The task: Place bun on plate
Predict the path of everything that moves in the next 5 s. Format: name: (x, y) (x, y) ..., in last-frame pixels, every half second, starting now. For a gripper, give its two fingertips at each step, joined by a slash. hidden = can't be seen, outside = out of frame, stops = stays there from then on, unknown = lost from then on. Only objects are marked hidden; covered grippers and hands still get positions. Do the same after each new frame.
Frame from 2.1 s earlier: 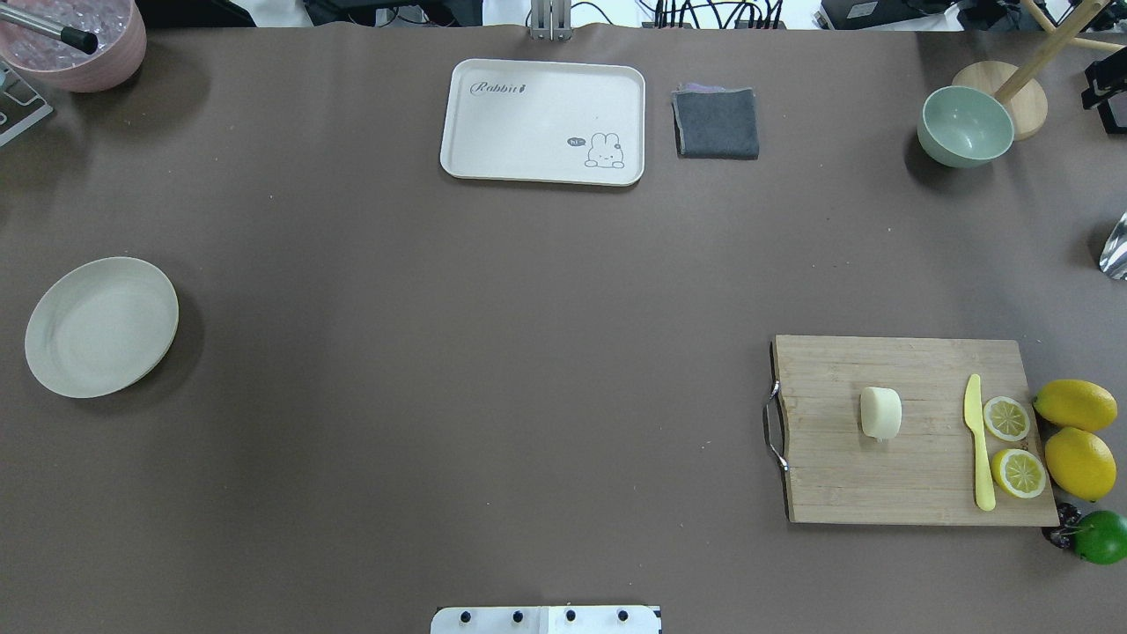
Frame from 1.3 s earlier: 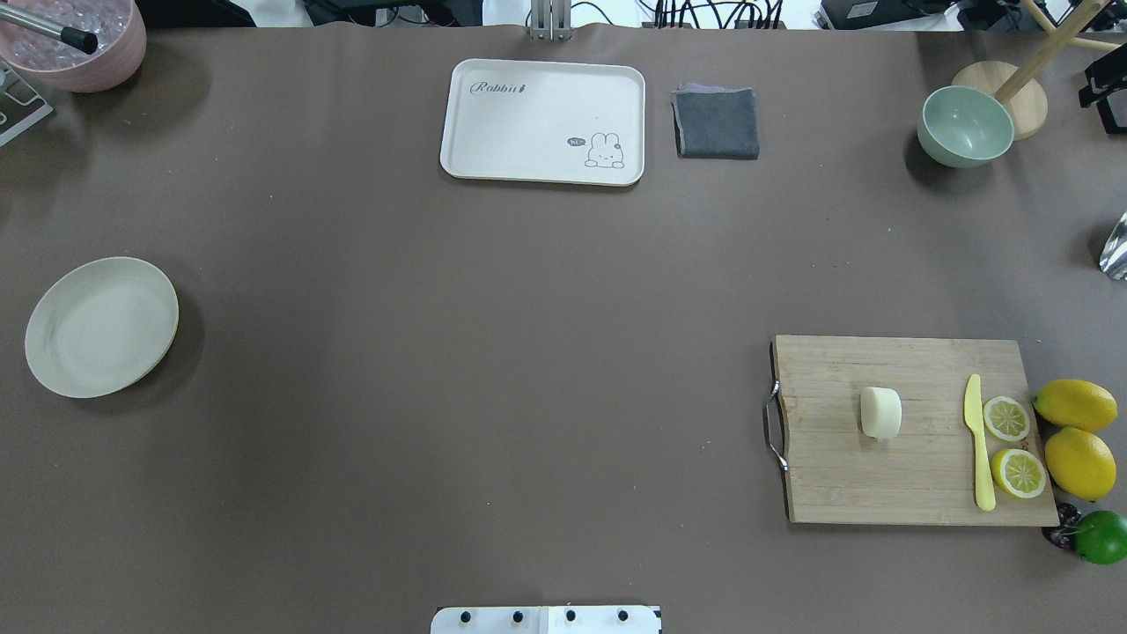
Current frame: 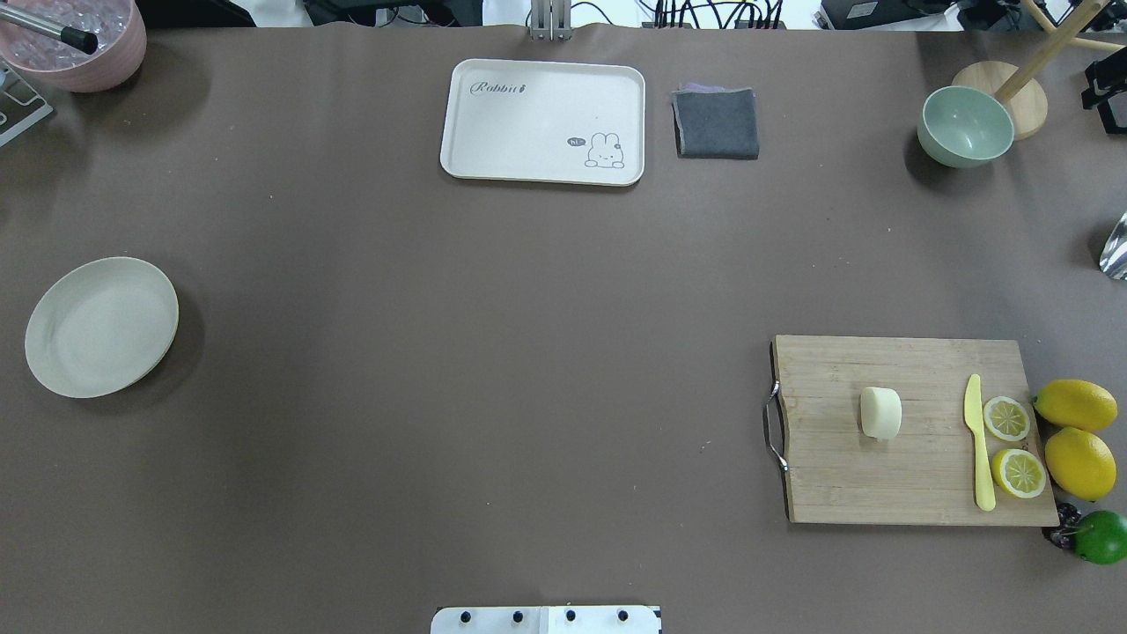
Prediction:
round white plate: (102, 328) (102, 328) (102, 328) (102, 328) (102, 328) (102, 328) (102, 328) (115, 327) (158, 302) (228, 251) (297, 200)
robot's left gripper: outside outside outside/(12, 192) (14, 227)/(64, 242) (47, 251)/(91, 266) (59, 266)/(99, 282) (59, 277)/(92, 295) (82, 295)/(86, 298) (86, 285)/(88, 286) (137, 221)/(139, 221) (260, 179)/(262, 180)

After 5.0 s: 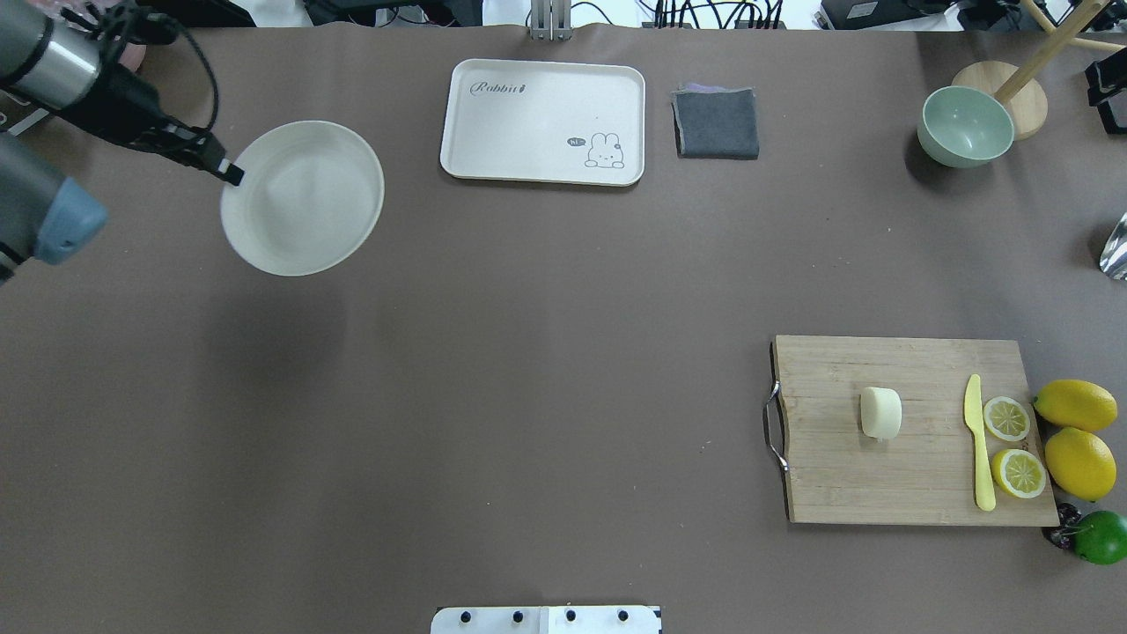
round white plate: (301, 197) (443, 256) (530, 309) (552, 329) (562, 340) stops
robot's left gripper: (268, 180)/(270, 181) (391, 229)/(394, 229) (472, 303)/(475, 303) (484, 317)/(503, 320) (431, 251)/(487, 255) (318, 155)/(373, 164) (219, 110)/(274, 123) (173, 126)/(229, 139) (166, 129)/(222, 142) stops
robot's right gripper: (1105, 90)/outside (1106, 92)/outside (1103, 93)/outside (1105, 98)/outside (1079, 109)/outside (1009, 135)/(1082, 134) (919, 192)/(987, 196) (903, 290)/(973, 294) (876, 362)/(946, 360) (873, 393)/(943, 387) (867, 404)/(925, 398)

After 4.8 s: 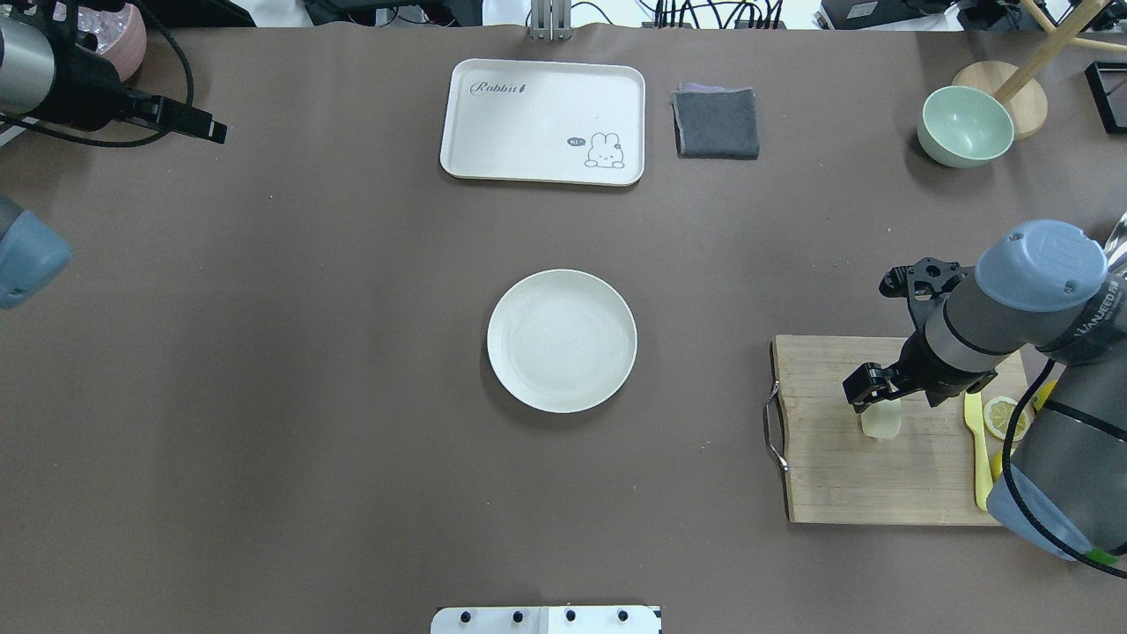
small white bun: (880, 414) (880, 414) (876, 383) (782, 312) (711, 318) (641, 331) (582, 342) (588, 342) stops
robot's left gripper: (165, 121)/(223, 135) (160, 119)/(219, 133) (156, 119)/(216, 133) (159, 124)/(219, 138) (166, 127)/(225, 141) (167, 130)/(225, 145) (166, 132)/(225, 146) (165, 134)/(224, 148) (166, 133)/(225, 147) (167, 130)/(225, 144) (111, 90)/(175, 98)
robot's right gripper: (867, 401)/(936, 395) (868, 402)/(916, 398) (879, 372)/(888, 371) (790, 300)/(799, 300) (668, 280)/(674, 280) (606, 310)/(612, 309) (584, 332)/(589, 330) (552, 348)/(592, 338) (534, 348)/(600, 331) (542, 301)/(610, 287) (628, 195)/(697, 182)

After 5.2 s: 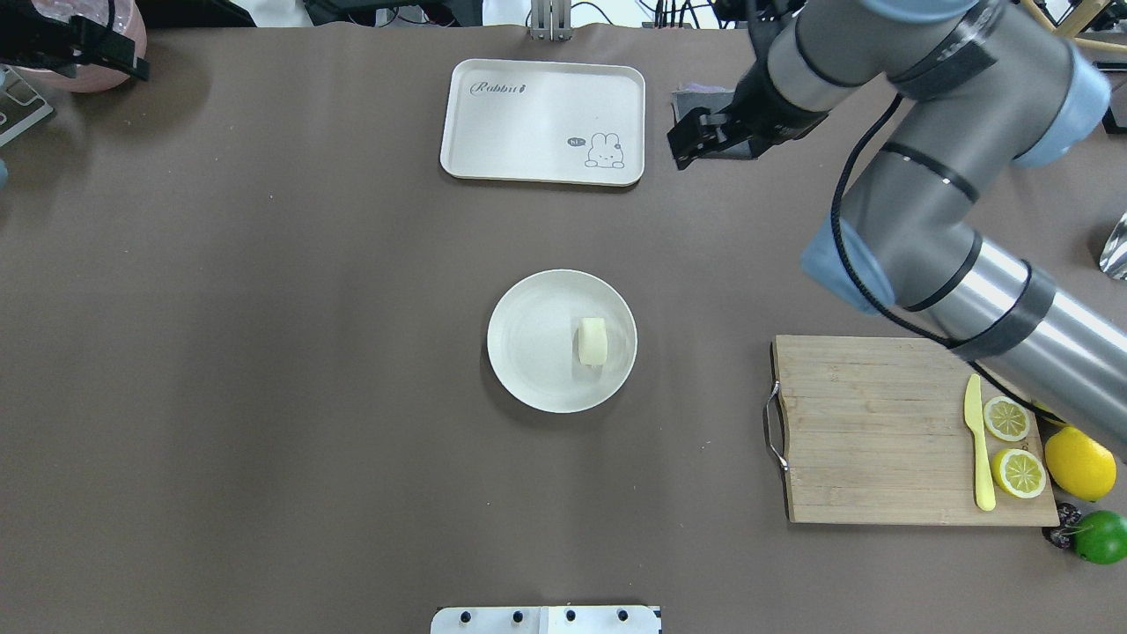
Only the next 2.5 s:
robot's left gripper: (76, 68)/(142, 71) outside/(28, 24) outside outside outside outside
robot's right gripper: (680, 160)/(749, 148) (875, 105)/(946, 91) (1033, 105)/(1110, 88) (1115, 118)/outside outside outside

